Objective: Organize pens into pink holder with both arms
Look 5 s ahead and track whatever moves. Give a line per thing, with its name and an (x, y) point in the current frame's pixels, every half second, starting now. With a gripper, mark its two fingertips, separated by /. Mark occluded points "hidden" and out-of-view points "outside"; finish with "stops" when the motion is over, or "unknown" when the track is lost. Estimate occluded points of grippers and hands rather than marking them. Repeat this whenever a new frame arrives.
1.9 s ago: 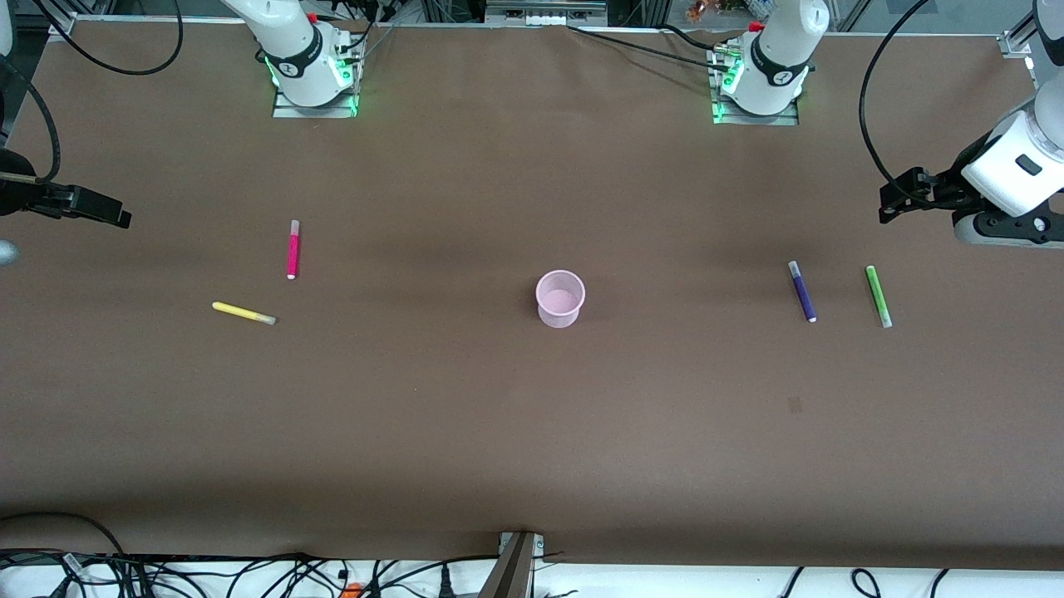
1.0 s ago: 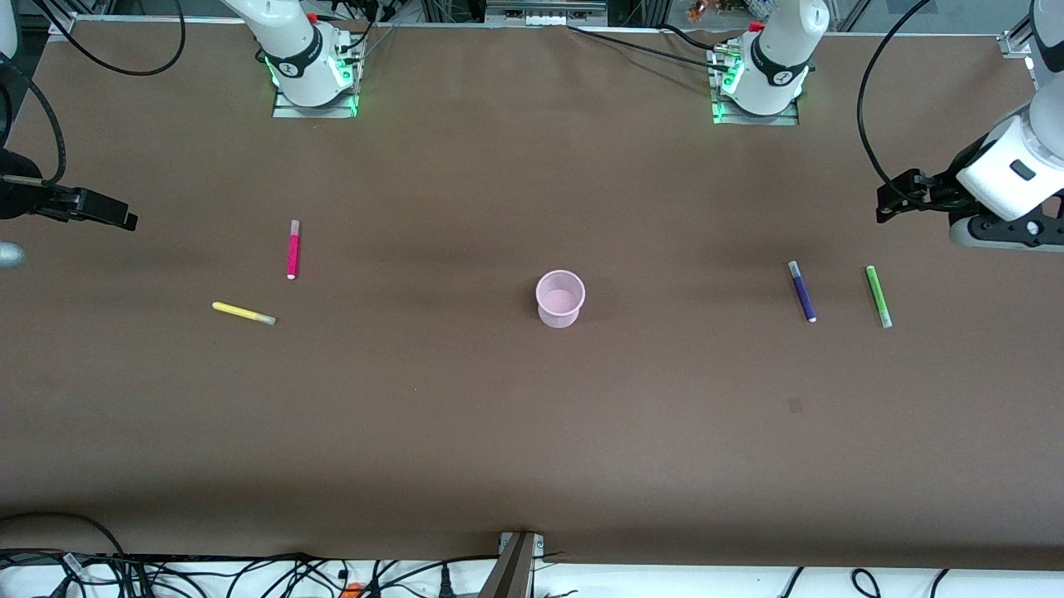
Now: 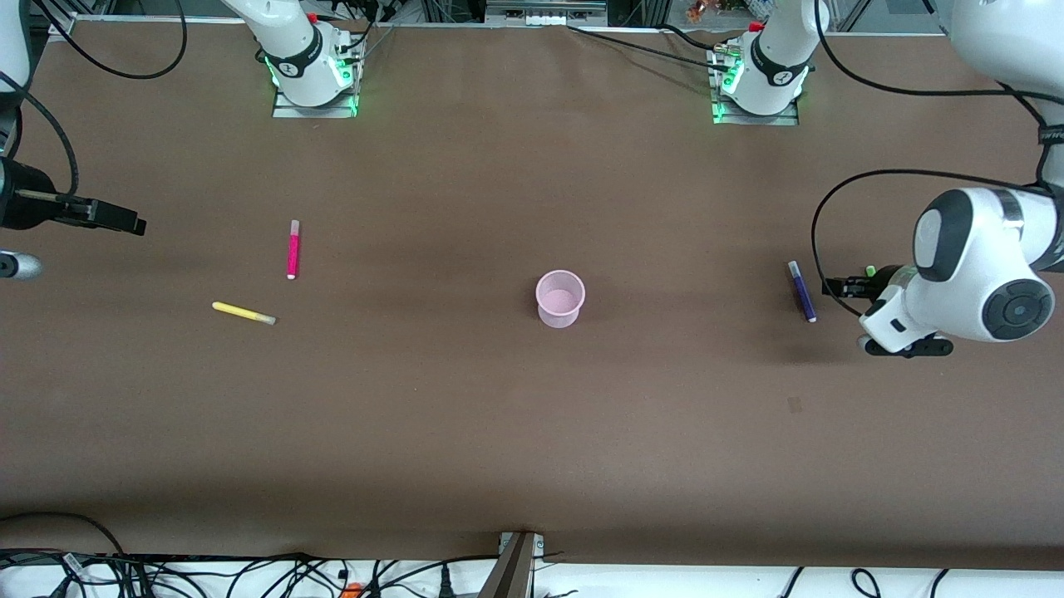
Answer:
purple pen: (801, 291) (801, 291) (801, 291) (808, 290) (814, 290) (815, 292) (814, 289) (816, 288) (819, 288) (776, 286) hidden
robot's left gripper: (828, 285)/(878, 285) (800, 304)/(845, 305) (785, 306)/(826, 307) (796, 309)/(816, 309) (808, 311)/(812, 311) (808, 308)/(817, 307) (808, 310)/(812, 310) (808, 311)/(812, 311) (820, 310)/(825, 310) (771, 320)/(776, 321) (649, 305)/(652, 309)
robot's right gripper: (83, 220)/(142, 229) (143, 245)/(195, 254) (216, 253)/(261, 259) (248, 256)/(289, 261) (260, 262)/(296, 267) (273, 266)/(296, 269) (281, 269)/(288, 270) (262, 275)/(270, 276) (257, 273)/(265, 276) (273, 272)/(282, 276) (284, 272)/(293, 276)

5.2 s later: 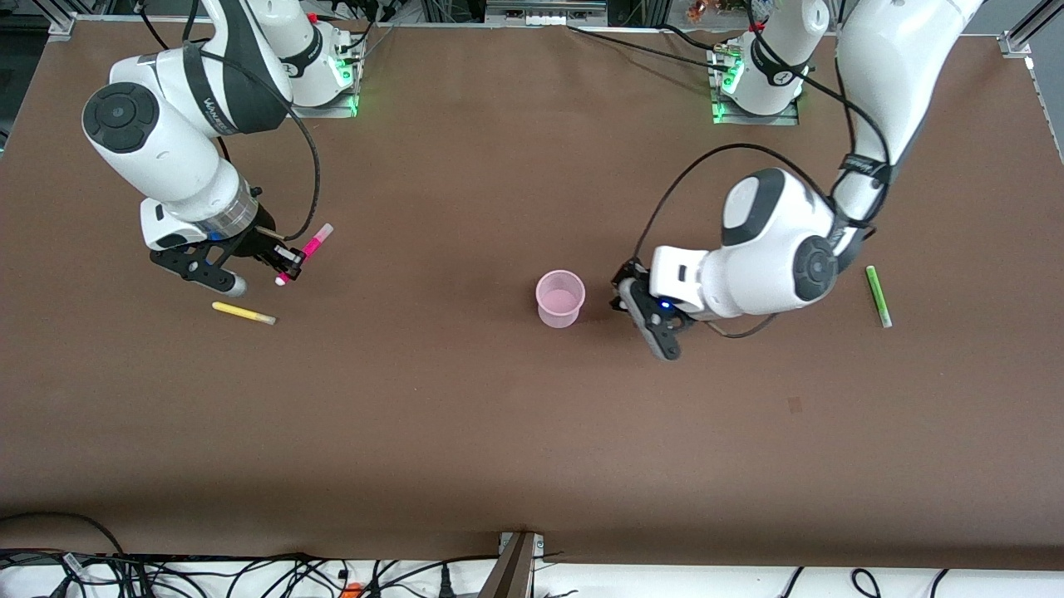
pink pen: (304, 254) (319, 248) (319, 248) (319, 248) (368, 253) (434, 260) (500, 264) (537, 273) (542, 283) (548, 288) (554, 297)
robot's left gripper: (612, 301)/(614, 305) (537, 277)/(538, 282) (526, 289)/(527, 294) (523, 260)/(525, 301) (658, 258)/(665, 311) (772, 254)/(804, 304) (871, 232)/(930, 276) (881, 206)/(957, 227) (876, 219)/(945, 229) (881, 209)/(951, 216) (886, 212)/(956, 216)
robot's right gripper: (285, 272)/(293, 276) (300, 266)/(309, 269) (299, 266)/(308, 269) (298, 266)/(307, 270) (332, 267)/(341, 271) (406, 271)/(414, 276) (484, 272)/(491, 277) (516, 286)/(523, 291) (521, 292)/(528, 297) (523, 294)/(532, 301) (515, 282)/(551, 309)

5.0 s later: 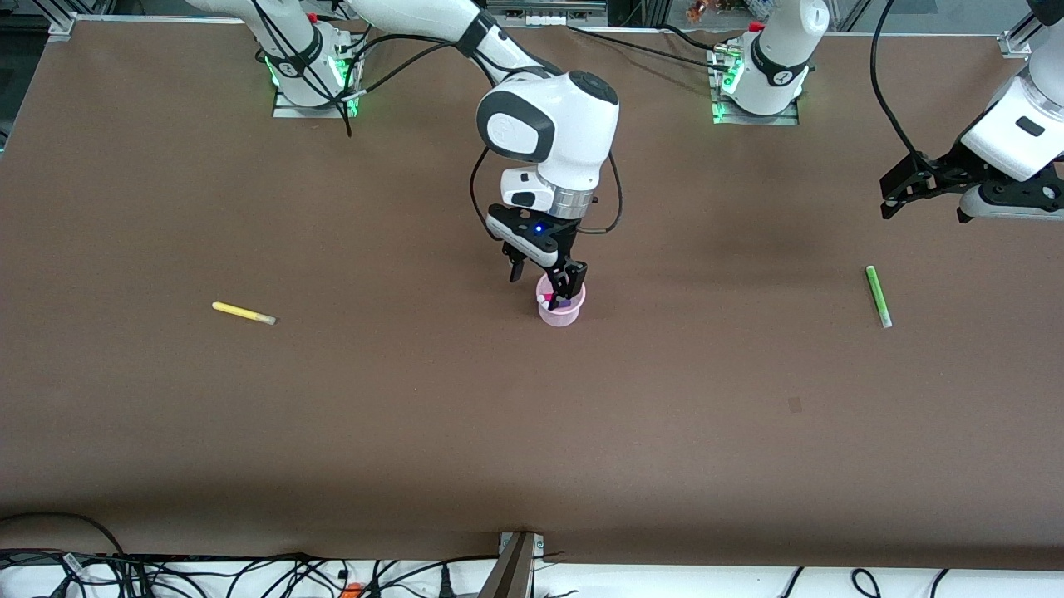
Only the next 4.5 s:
robot's left gripper: (885, 213)/(955, 217) (883, 214)/(953, 218) (869, 209)/(939, 216) (868, 197)/(938, 204) stops
robot's right gripper: (516, 283)/(550, 308) (444, 287)/(481, 321) (278, 274)/(330, 301) (136, 283)/(197, 290) (137, 260)/(190, 264) (128, 245)/(181, 248) (117, 244)/(173, 247) (115, 244)/(170, 248) (107, 244)/(165, 247) (98, 236)/(156, 241)

